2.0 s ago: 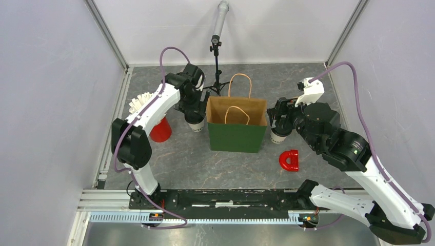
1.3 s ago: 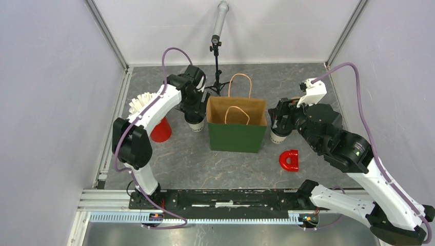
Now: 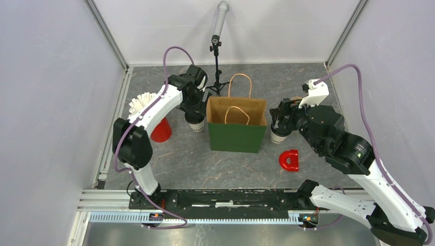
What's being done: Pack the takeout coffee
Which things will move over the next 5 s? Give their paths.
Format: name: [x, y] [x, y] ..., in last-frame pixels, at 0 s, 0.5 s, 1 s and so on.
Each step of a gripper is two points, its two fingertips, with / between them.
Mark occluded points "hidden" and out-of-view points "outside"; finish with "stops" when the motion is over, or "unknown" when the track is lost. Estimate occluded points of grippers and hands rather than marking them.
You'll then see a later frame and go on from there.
white coffee cup with black lid: [195, 121] [196, 121] [196, 121] [196, 121] [196, 120] [196, 114] [195, 106] [197, 98] [217, 97] [235, 121] [241, 134]
green paper bag: [237, 124] [237, 124] [237, 124] [237, 124] [237, 124] [237, 124] [237, 124] [237, 124] [237, 125] [238, 132] [240, 136]
robot's left gripper: [186, 111]/[204, 115] [186, 114]/[202, 118] [186, 114]/[203, 119] [187, 112]/[204, 118] [187, 110]/[204, 115] [188, 111]/[204, 116] [188, 111]/[202, 116] [182, 89]/[199, 94] [197, 85]/[215, 95] [221, 106]/[232, 124] [229, 118]/[236, 139]
robot's right gripper: [271, 108]/[292, 106] [271, 108]/[291, 106] [270, 109]/[290, 107] [269, 110]/[290, 107] [269, 110]/[289, 107] [270, 110]/[290, 107] [265, 113]/[285, 110] [256, 108]/[270, 106] [263, 113]/[267, 112] [266, 120]/[266, 120] [268, 124]/[268, 124]

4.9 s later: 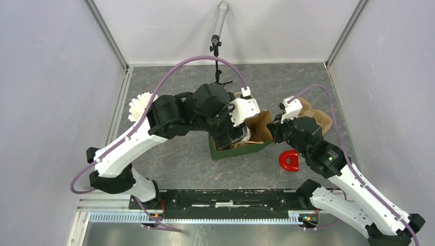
green paper bag: [240, 136] [241, 137] [241, 139] [240, 136] [235, 131] [230, 131] [228, 133] stops
robot's left gripper: [228, 118]/[236, 139] [232, 131]/[237, 152] [229, 136]/[233, 157] [228, 127]/[230, 148] [225, 117]/[228, 137] [223, 125]/[225, 145] [221, 129]/[223, 149] stops
robot's right gripper: [268, 124]/[268, 124] [266, 122]/[273, 120] [259, 116]/[266, 112] [261, 111]/[261, 111] [262, 113]/[262, 113] [261, 121]/[266, 120] [246, 110]/[256, 104] [239, 111]/[248, 105] [239, 111]/[244, 107] [237, 108]/[247, 99] [241, 111]/[250, 103]

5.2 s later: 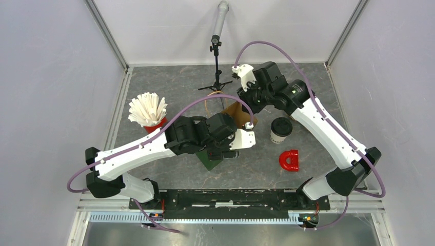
green paper bag: [226, 135] [230, 129] [232, 128] [233, 131] [234, 135] [234, 137] [234, 138] [234, 138] [232, 135] [230, 132] [228, 129]
robot's left gripper: [219, 130]/[222, 150] [213, 120]/[218, 140] [214, 111]/[220, 130] [219, 125]/[224, 145] [223, 129]/[227, 150] [219, 129]/[224, 150] [221, 130]/[227, 149] [222, 133]/[228, 152] [222, 133]/[227, 152] [221, 127]/[225, 146] [219, 124]/[221, 143]
robot's right gripper: [243, 109]/[246, 106] [252, 108]/[252, 108] [258, 109]/[258, 109] [259, 116]/[259, 116] [259, 123]/[259, 123] [259, 126]/[259, 126] [259, 127]/[259, 127] [258, 127]/[258, 127] [258, 130]/[258, 130] stops

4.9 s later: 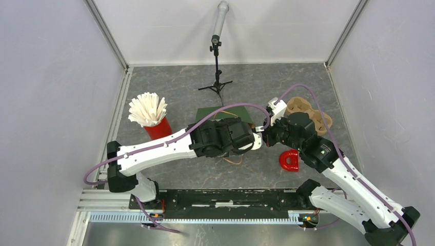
robot's left gripper: [218, 124]/[221, 143] [224, 125]/[226, 144] [223, 124]/[224, 143] [225, 123]/[226, 142] [223, 122]/[223, 141] [229, 120]/[231, 139] [230, 118]/[231, 137] [230, 118]/[232, 137] [225, 119]/[226, 138] [220, 119]/[221, 138] [220, 120]/[220, 138]

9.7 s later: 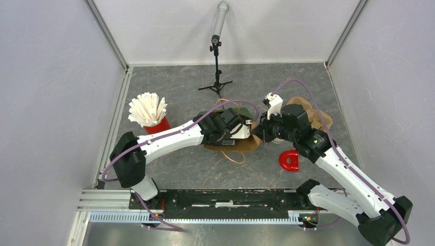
robot's left gripper: [213, 118]/[214, 136] [212, 120]/[213, 137] [211, 122]/[213, 138] [212, 123]/[213, 139] [211, 123]/[213, 141] [211, 123]/[213, 142] [211, 123]/[213, 142] [212, 124]/[214, 143] [212, 126]/[214, 142] [213, 131]/[214, 136] [212, 131]/[213, 133]

